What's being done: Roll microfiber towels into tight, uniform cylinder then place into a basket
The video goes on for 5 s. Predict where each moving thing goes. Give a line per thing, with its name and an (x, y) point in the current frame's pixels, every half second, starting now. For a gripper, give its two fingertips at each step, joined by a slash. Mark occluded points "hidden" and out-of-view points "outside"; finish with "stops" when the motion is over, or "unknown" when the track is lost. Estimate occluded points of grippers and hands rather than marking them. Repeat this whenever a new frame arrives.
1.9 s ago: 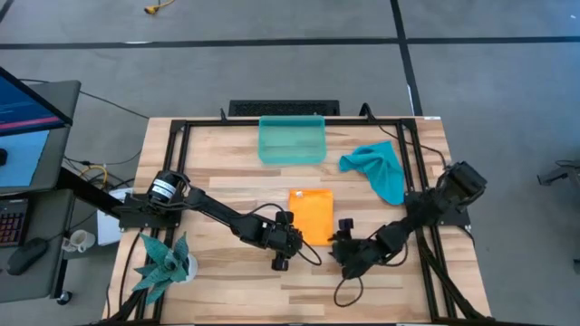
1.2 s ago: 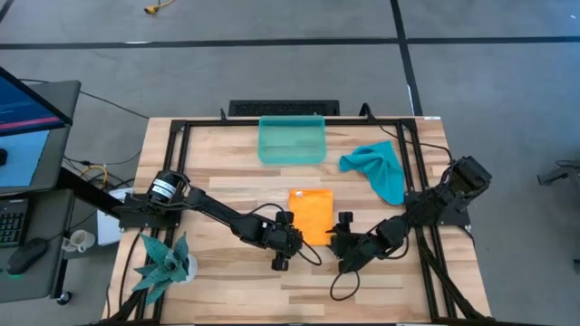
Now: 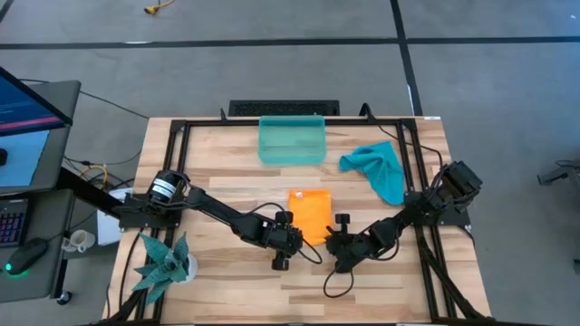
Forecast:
orange microfiber towel: (310, 217) (310, 224) (311, 230) (311, 238) (312, 241) (316, 238) (316, 241) stops
robot's left gripper: (294, 237)/(294, 246) (290, 243)/(290, 243) (284, 253)/(284, 253) (286, 249)/(286, 250) (285, 254)/(286, 254) (288, 244)/(289, 244) (285, 256)/(286, 257) (288, 247)/(289, 248) (279, 236)/(279, 237) (288, 255)/(288, 255) (296, 273)/(295, 274)
robot's right gripper: (326, 239)/(326, 238) (323, 250)/(323, 249) (318, 269)/(317, 267) (321, 266)/(321, 265) (321, 275)/(321, 274) (322, 266)/(322, 265) (323, 284)/(323, 283) (325, 274)/(325, 273) stops

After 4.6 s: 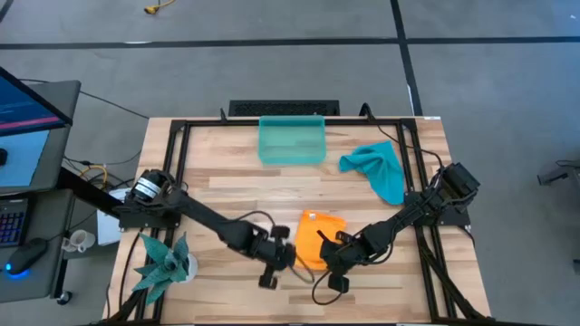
robot's left gripper: (290, 262)/(290, 263) (294, 275)/(294, 275) (295, 260)/(295, 261) (301, 269)/(301, 269) (300, 269)/(300, 270) (301, 265)/(301, 266) (301, 266)/(301, 266) (302, 260)/(302, 260) (305, 258)/(305, 259) (303, 267)/(302, 267) (302, 258)/(301, 259)

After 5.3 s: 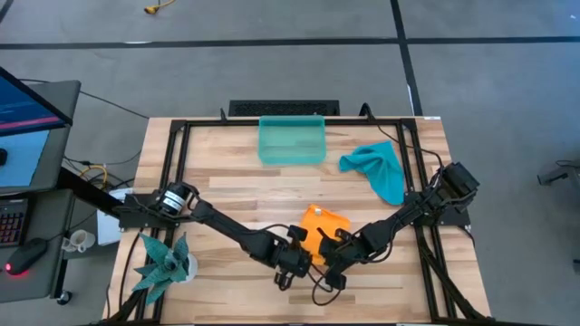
robot's left gripper: (304, 256)/(304, 257) (306, 250)/(306, 251) (306, 243)/(306, 243) (304, 243)/(304, 244) (302, 244)/(302, 244) (301, 247)/(301, 248) (301, 246)/(301, 247) (301, 246)/(301, 247) (302, 246)/(302, 247) (302, 245)/(303, 249) (295, 248)/(295, 253)
robot's right gripper: (325, 265)/(325, 264) (326, 263)/(326, 263) (326, 264)/(326, 263) (325, 262)/(326, 260) (328, 260)/(329, 257) (341, 258)/(341, 254) (332, 273)/(331, 270) (329, 253)/(329, 250) stops

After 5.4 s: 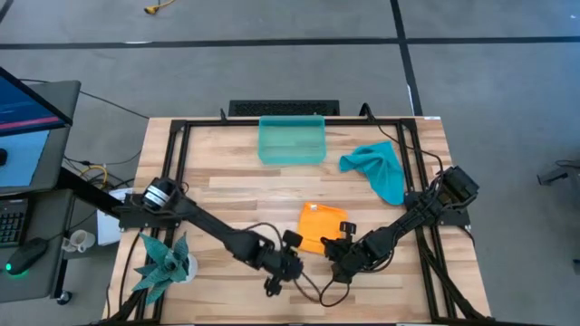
robot's left gripper: (300, 263)/(298, 268) (303, 245)/(303, 250) (298, 242)/(299, 246) (294, 251)/(295, 255) (293, 252)/(294, 255) (293, 251)/(294, 255) (293, 251)/(294, 255) (293, 251)/(294, 255) (293, 251)/(294, 255) (297, 251)/(297, 255) (297, 241)/(297, 245)
robot's right gripper: (332, 254)/(332, 252) (332, 255)/(332, 252) (332, 256)/(333, 253) (331, 261)/(331, 252) (337, 258)/(337, 251) (343, 266)/(343, 259) (335, 267)/(335, 258) (332, 262)/(332, 251) (332, 257)/(333, 246) (333, 255)/(333, 246) (333, 250)/(333, 249)

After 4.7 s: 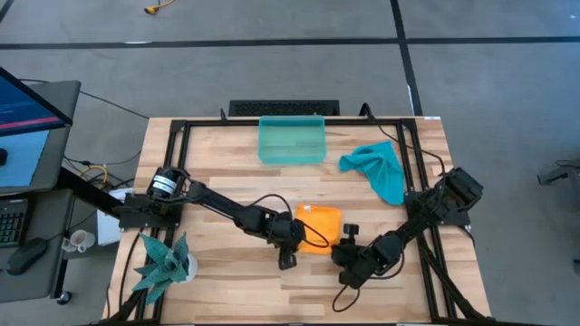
robot's left gripper: (298, 245)/(298, 250) (294, 240)/(294, 245) (294, 260)/(293, 266) (302, 262)/(300, 267) (300, 255)/(299, 260) (295, 254)/(294, 259) (300, 254)/(299, 259) (303, 252)/(302, 254) (303, 240)/(303, 241) (303, 236)/(303, 236) (306, 237)/(306, 237)

